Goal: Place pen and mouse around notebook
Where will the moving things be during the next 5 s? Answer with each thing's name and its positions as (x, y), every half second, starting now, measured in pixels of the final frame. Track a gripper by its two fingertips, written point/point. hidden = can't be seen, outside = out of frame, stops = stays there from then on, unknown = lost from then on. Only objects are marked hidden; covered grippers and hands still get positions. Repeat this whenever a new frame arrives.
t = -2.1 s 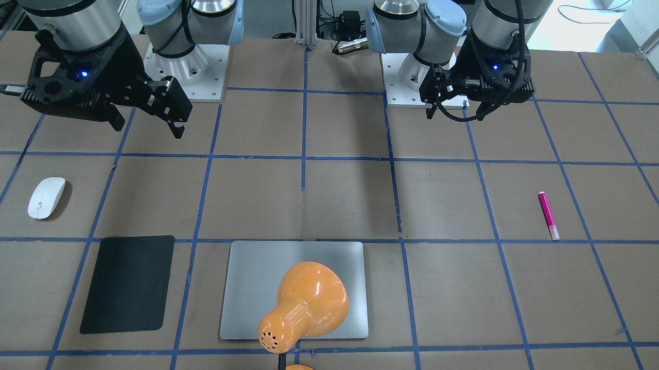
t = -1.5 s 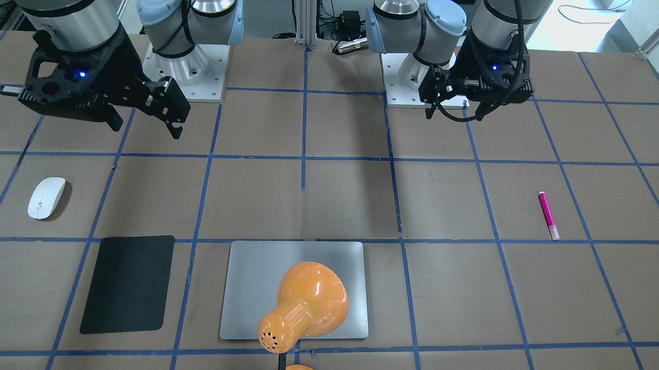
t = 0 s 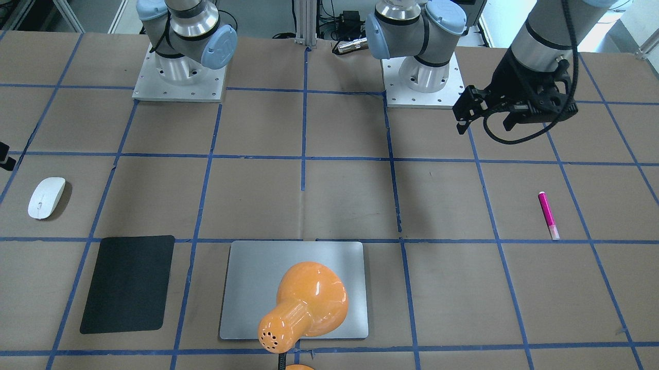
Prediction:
white computer mouse: (46, 197) (46, 197) (46, 197) (39, 206) (30, 216) (41, 237) (91, 278) (114, 290) (125, 289) (129, 288) (131, 286)
robot's left gripper: (503, 129)/(461, 132) (546, 144)/(510, 150) (573, 171)/(538, 174) (573, 192)/(540, 195) (570, 212)/(538, 214) (566, 219)/(536, 220) (559, 221)/(540, 221) (555, 221)/(541, 222) (551, 221)/(545, 221) (563, 220)/(557, 221) (562, 230)/(556, 231)
robot's right gripper: (12, 168)/outside (45, 197)/(8, 194) (66, 197)/(33, 195) (66, 196)/(36, 194) (55, 198)/(30, 196) (59, 226)/(28, 226) (108, 270)/(78, 272) (145, 281)/(117, 281) (148, 280)/(121, 280) (149, 278)/(120, 278) (149, 274)/(108, 274)

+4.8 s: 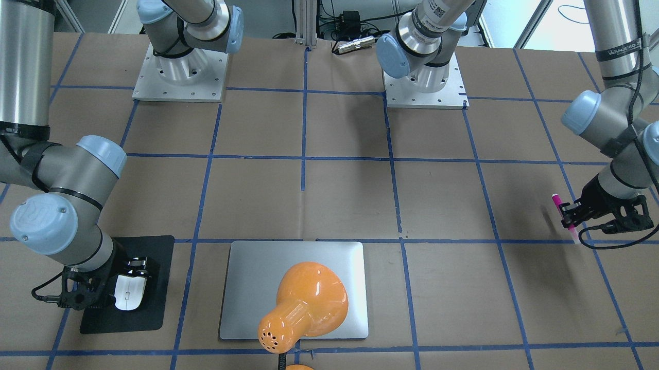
pink pen: (565, 218) (513, 221) (460, 225) (408, 228) (358, 218) (337, 213) (319, 208) (303, 205) (301, 211) stops
robot's left gripper: (569, 224)/(563, 225) (536, 239)/(531, 241) (483, 239)/(480, 243) (416, 230)/(414, 235) (363, 218)/(362, 223) (332, 206)/(331, 212) (318, 199)/(317, 205) (311, 204)/(310, 210) (311, 202)/(309, 215) (330, 195)/(317, 224) (381, 199)/(358, 224)
robot's right gripper: (152, 276)/(114, 276) (141, 259)/(96, 258) (168, 214)/(116, 209) (175, 146)/(115, 140) (183, 138)/(126, 133) (185, 144)/(129, 139) stops

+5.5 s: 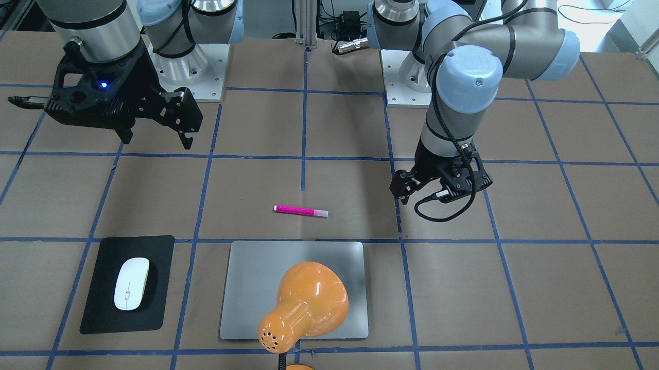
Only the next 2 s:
robot's left gripper: (439, 187)/(403, 202) (473, 156)/(430, 163) (478, 134)/(433, 134) (474, 127)/(429, 124) (475, 124)/(430, 121)

